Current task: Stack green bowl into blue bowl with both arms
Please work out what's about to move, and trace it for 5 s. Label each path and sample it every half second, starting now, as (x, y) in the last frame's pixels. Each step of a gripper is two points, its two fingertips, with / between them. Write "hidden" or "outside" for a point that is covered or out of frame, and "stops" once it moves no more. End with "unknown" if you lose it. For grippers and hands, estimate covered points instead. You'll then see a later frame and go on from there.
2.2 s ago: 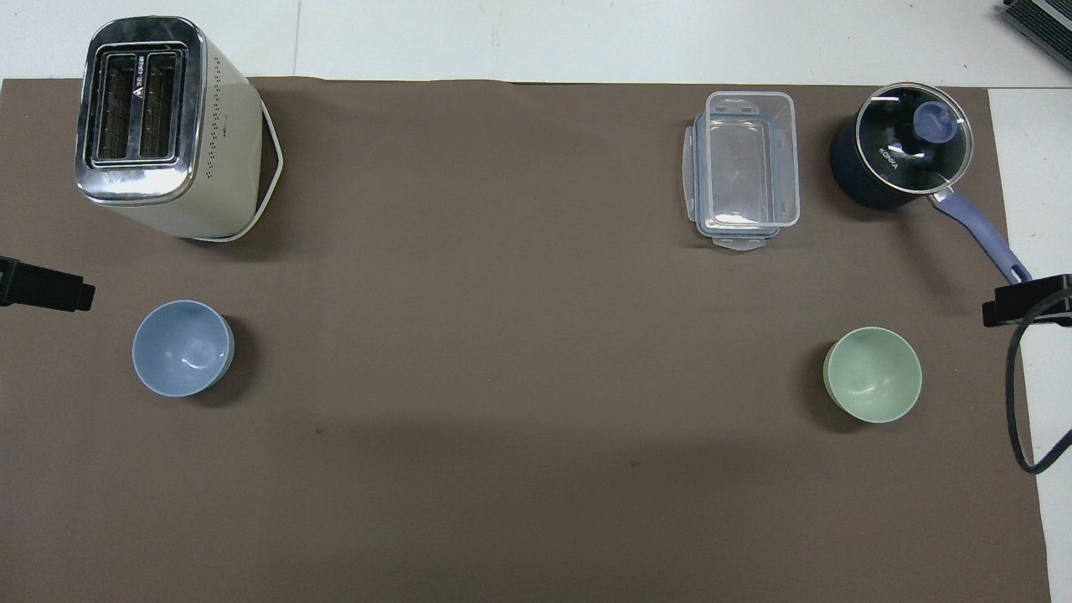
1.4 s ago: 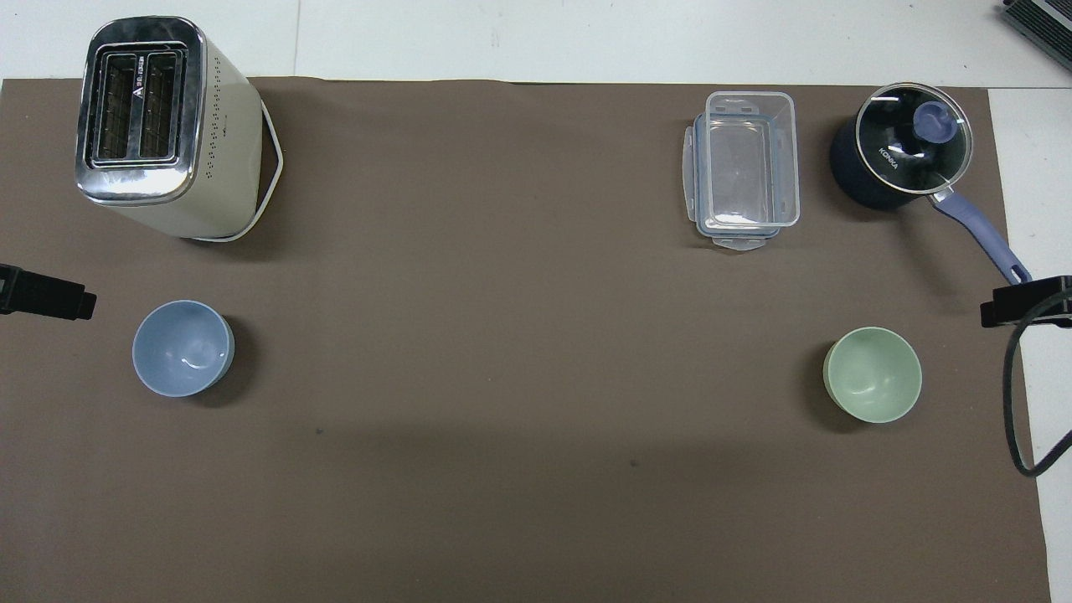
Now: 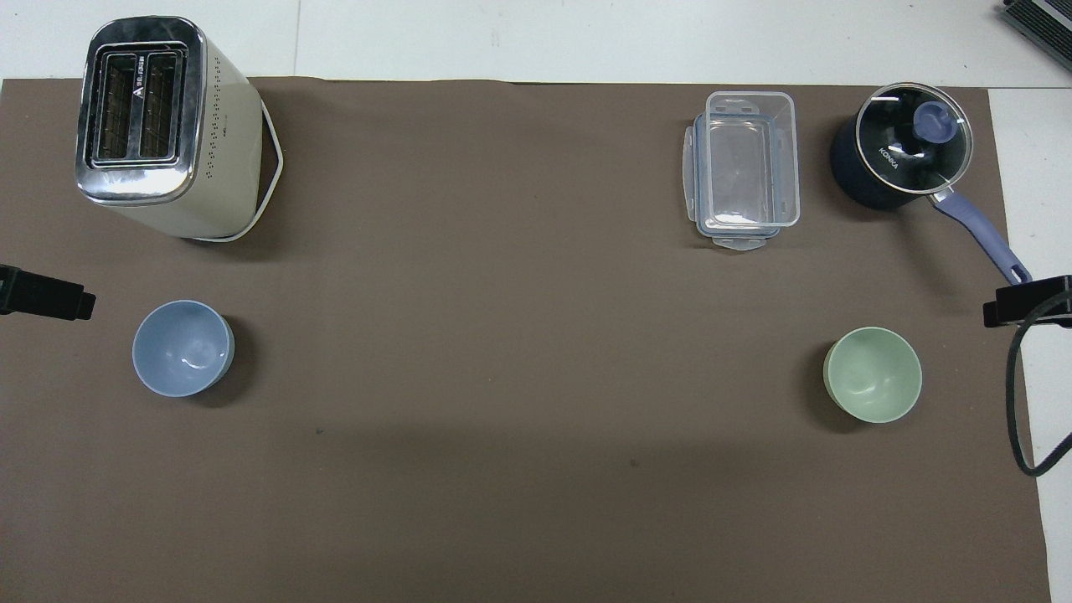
left gripper: (94, 296)/(90, 317) (94, 296)/(90, 317) (90, 297)/(87, 318) (83, 303)/(80, 323) (86, 307)/(83, 325) (98, 311)/(97, 326) (124, 324)/(123, 337) (136, 320)/(135, 332) (157, 323)/(156, 335) (161, 327)/(160, 338) (150, 331)/(150, 340)

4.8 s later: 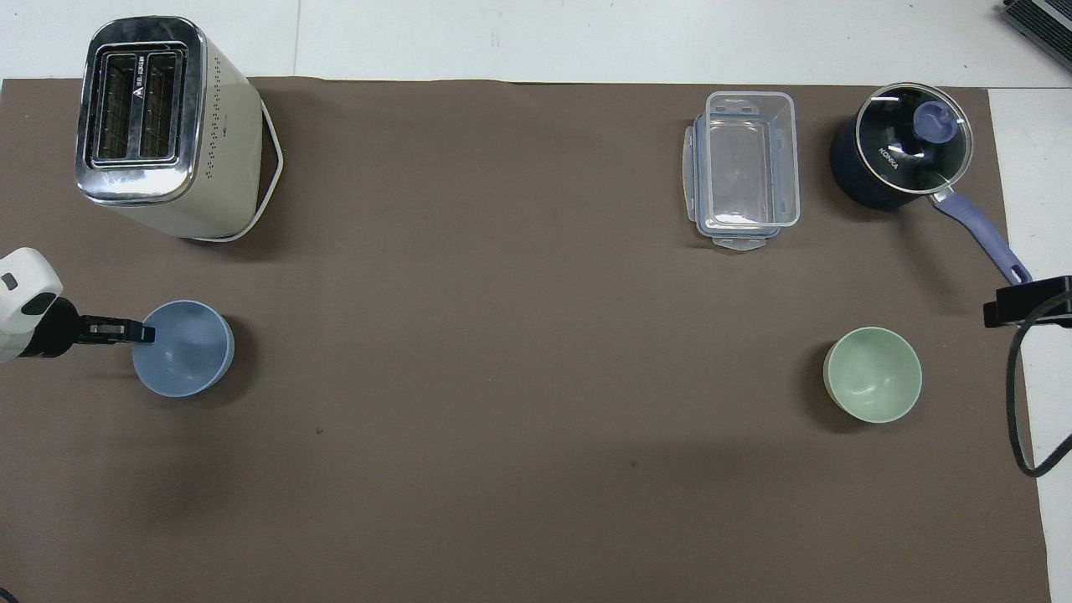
blue bowl: (183, 348) (178, 336) (191, 335) (256, 340) (355, 342) (468, 360) (491, 367) stops
left gripper: (154, 330)/(154, 340) (146, 331)/(144, 339) (158, 327)/(156, 336) (222, 332)/(222, 341) (325, 336)/(325, 345) (453, 356)/(453, 366) (483, 365)/(483, 375) (483, 351)/(483, 363) (463, 325)/(463, 339) (170, 275)/(167, 295) (80, 281)/(75, 301)
right gripper: (985, 307)/(987, 325) (985, 307)/(987, 325) (985, 307)/(987, 325) (985, 307)/(987, 325) (985, 307)/(987, 325) (985, 307)/(987, 325) (985, 307)/(987, 325) (985, 307)/(987, 325) (985, 306)/(987, 325) (987, 303)/(989, 323) (949, 303)/(952, 320)

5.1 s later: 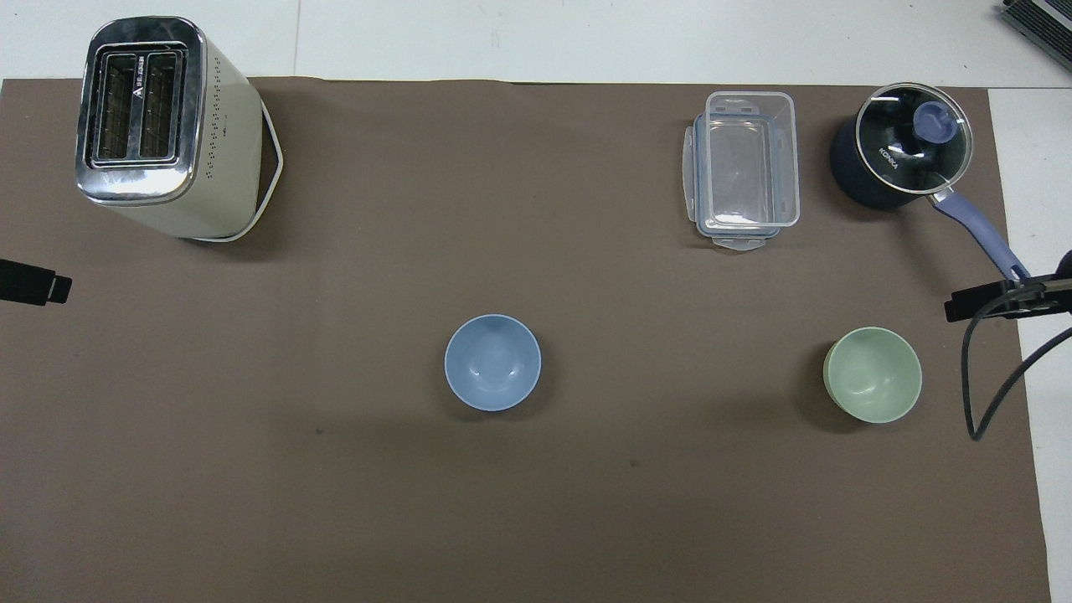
green bowl: (873, 373) (873, 373) (873, 373) (873, 373) (873, 374) (868, 375) (863, 345) (813, 316) (699, 306) (593, 304) (488, 324)
left gripper: (70, 281)/(65, 301) (70, 286)/(65, 307) (65, 300)/(60, 320) stops
right gripper: (945, 303)/(948, 320) (930, 322)/(933, 335) (881, 357)/(884, 369) (882, 364)/(886, 376) (895, 363)/(896, 373) (900, 360)/(901, 370) (899, 331)/(902, 340) (850, 303)/(852, 313) (732, 290)/(734, 300) (618, 292)/(618, 302) (500, 319)/(500, 327)

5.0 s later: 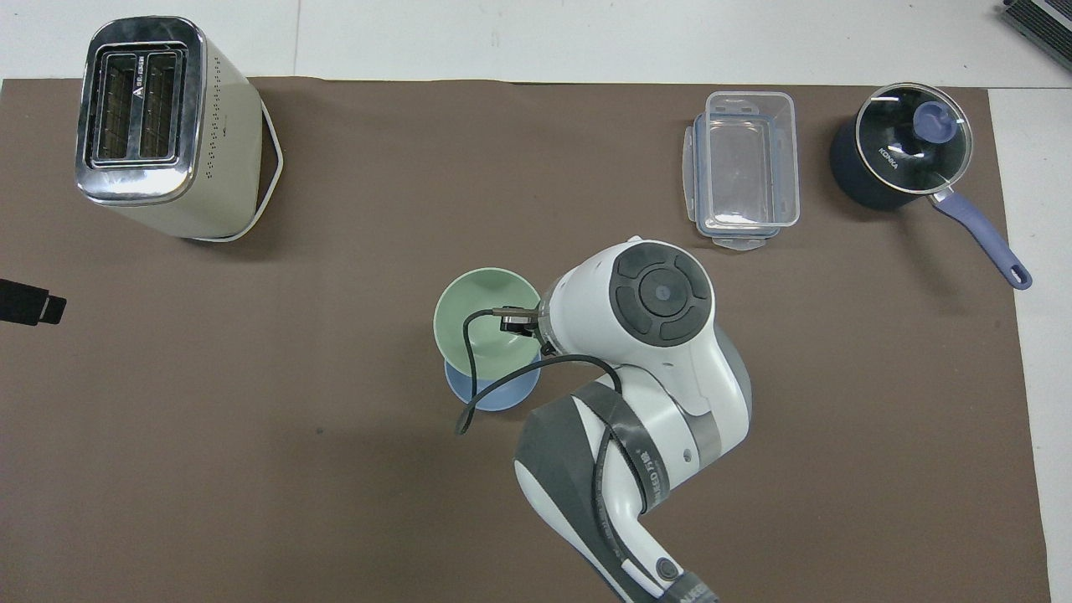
green bowl: (489, 323) (478, 332) (479, 337) (486, 347) (489, 350) (492, 363) stops
right gripper: (501, 318)/(501, 327) (485, 325)/(485, 334) (484, 330)/(484, 338) (492, 340)/(492, 348) (494, 343)/(494, 352) (494, 345)/(494, 353) (492, 339)/(492, 351) (555, 293)/(555, 305) (650, 262)/(649, 278) (825, 261)/(825, 280) (922, 294)/(922, 312)

